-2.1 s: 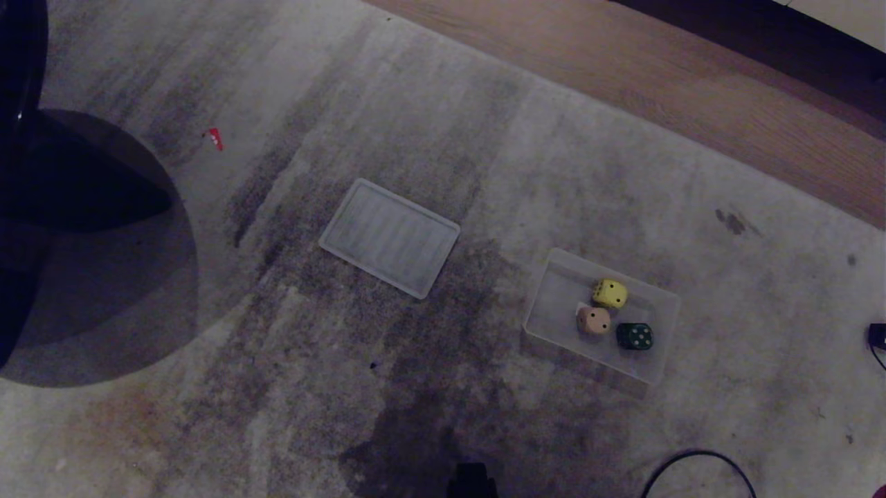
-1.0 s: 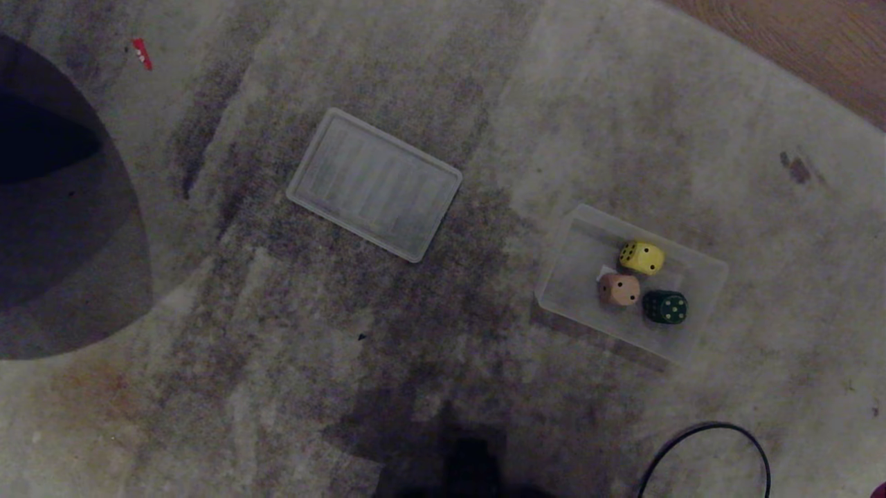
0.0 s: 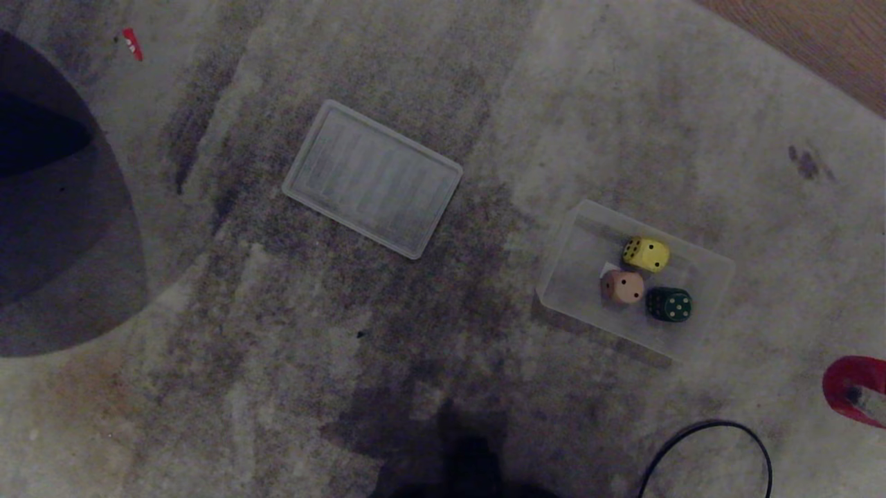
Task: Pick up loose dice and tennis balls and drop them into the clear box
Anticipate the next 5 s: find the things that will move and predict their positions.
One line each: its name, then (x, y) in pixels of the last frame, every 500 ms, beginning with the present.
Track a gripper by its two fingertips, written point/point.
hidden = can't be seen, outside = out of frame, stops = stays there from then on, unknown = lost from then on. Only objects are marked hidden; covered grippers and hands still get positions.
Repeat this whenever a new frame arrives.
red die: (861, 390) (696, 312) (616, 259) (573, 290) (573, 290) (573, 290) (573, 290) (573, 290) (573, 290) (567, 299) (559, 310)
robot's right gripper: (857, 392)/outside (681, 300)/(708, 315) (608, 255)/(629, 269) (611, 286)/(649, 304) (709, 343)/(718, 345) (845, 486)/(847, 486) outside outside stops

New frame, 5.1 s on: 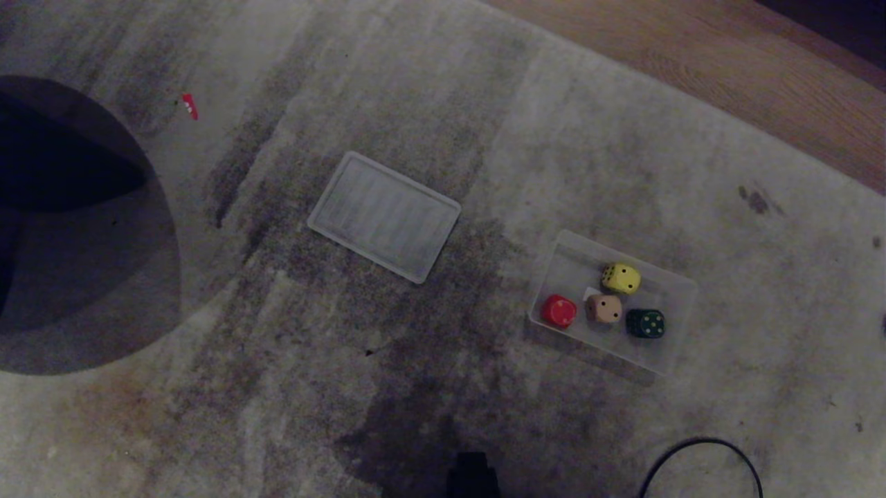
red die: (558, 311) (552, 326) (547, 341) (542, 355) (540, 372) (538, 388) (536, 406) (535, 425) (534, 438) (534, 448) (545, 453)

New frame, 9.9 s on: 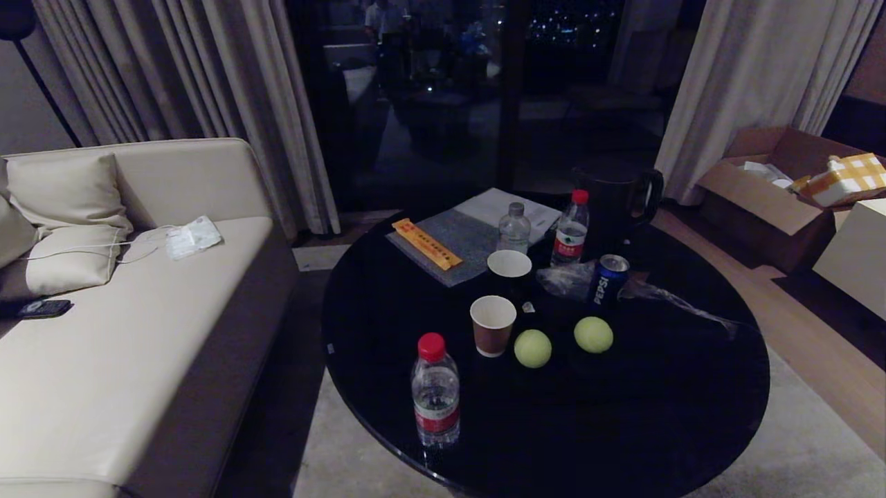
robot's right gripper: outside outside outside outside outside outside outside outside outside (770, 357)/(771, 357) (675, 331)/(705, 326)

